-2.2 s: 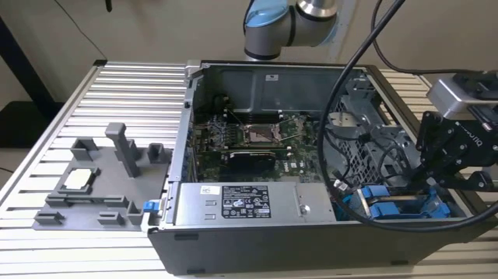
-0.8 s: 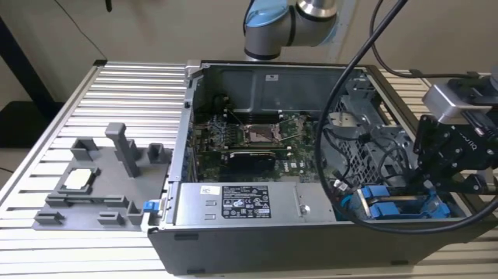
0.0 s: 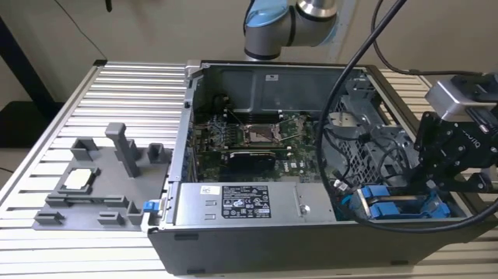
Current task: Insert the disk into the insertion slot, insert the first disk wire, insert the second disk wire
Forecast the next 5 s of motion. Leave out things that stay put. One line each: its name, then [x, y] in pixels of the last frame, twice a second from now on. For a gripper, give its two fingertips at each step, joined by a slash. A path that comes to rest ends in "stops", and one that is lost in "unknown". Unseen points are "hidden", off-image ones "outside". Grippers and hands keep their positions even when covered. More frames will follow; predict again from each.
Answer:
gripper: [413, 179]/[419, 188] [421, 170]/[427, 180] [429, 161]/[436, 171] [431, 159]/[437, 169] [424, 152]/[430, 162] [414, 145]/[420, 154] [403, 140]/[408, 148] [392, 137]/[397, 146] [386, 135]/[391, 143] [383, 133]/[388, 141] [376, 132]/[381, 140]

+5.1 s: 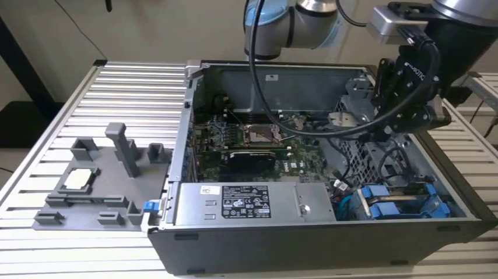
gripper: [375, 131]/[379, 139] [369, 130]/[373, 138] [363, 130]/[367, 138] [358, 131]/[363, 138] [356, 133]/[361, 140] [357, 135]/[362, 142] [360, 135]/[365, 142] [356, 135]/[361, 142] stops

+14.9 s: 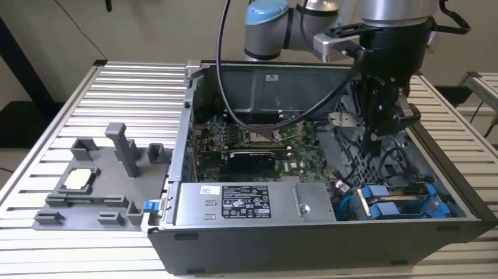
black disk cable with connector: [365, 148] [364, 146] [362, 143] [357, 139] stops
gripper: [371, 149]/[371, 149] [373, 148]/[373, 148] [368, 143]/[372, 147] [360, 135]/[365, 140] [358, 132]/[362, 137] stops

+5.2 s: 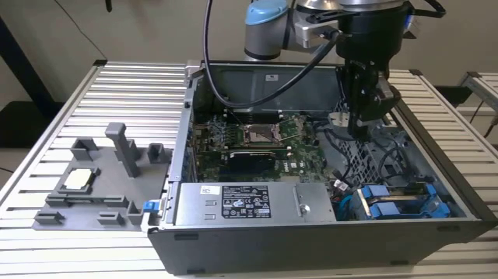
black disk cable with connector: [356, 139] [356, 139] [356, 139] [356, 139] [356, 139] [357, 140] [358, 141] [359, 142] [359, 143] [361, 148] [365, 155]
gripper: [356, 134]/[359, 137] [355, 133]/[361, 138] [356, 134]/[362, 139] [357, 135]/[363, 141] [357, 134]/[363, 140] [357, 135]/[363, 141] [358, 137]/[364, 143] [360, 139]/[362, 142] [361, 141]/[363, 144] [366, 149]/[368, 152] [371, 159]/[373, 161]

